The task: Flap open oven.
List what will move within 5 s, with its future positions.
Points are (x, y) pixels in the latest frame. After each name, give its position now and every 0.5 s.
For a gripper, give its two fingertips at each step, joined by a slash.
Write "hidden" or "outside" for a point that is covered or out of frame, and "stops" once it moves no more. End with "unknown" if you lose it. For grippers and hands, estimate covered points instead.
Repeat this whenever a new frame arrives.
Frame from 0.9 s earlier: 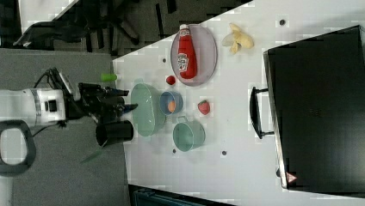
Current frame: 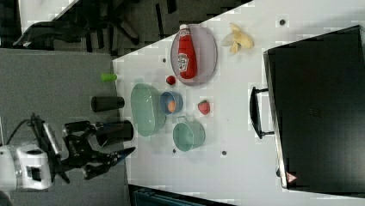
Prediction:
oven door with black handle: (270, 113) (270, 113) (270, 113) (270, 113) (270, 113) (270, 113) (270, 113) (266, 112) (262, 112) (257, 111) (257, 110)
black robot gripper: (124, 125)/(136, 149) (155, 124)/(165, 140) (186, 123)/(194, 132) (217, 122)/(223, 124) (233, 121)/(239, 121) (249, 119)/(255, 118) (264, 117)/(271, 115) (259, 115)/(265, 114) (250, 114)/(255, 113) (241, 112)/(245, 112) (236, 111)/(241, 110)

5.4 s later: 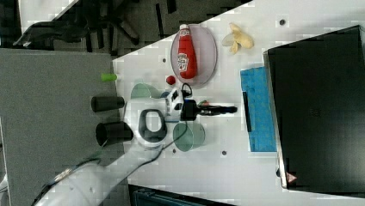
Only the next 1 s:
black robot gripper: (233, 110)/(237, 109) (174, 98)/(176, 102) (131, 109)/(134, 114)

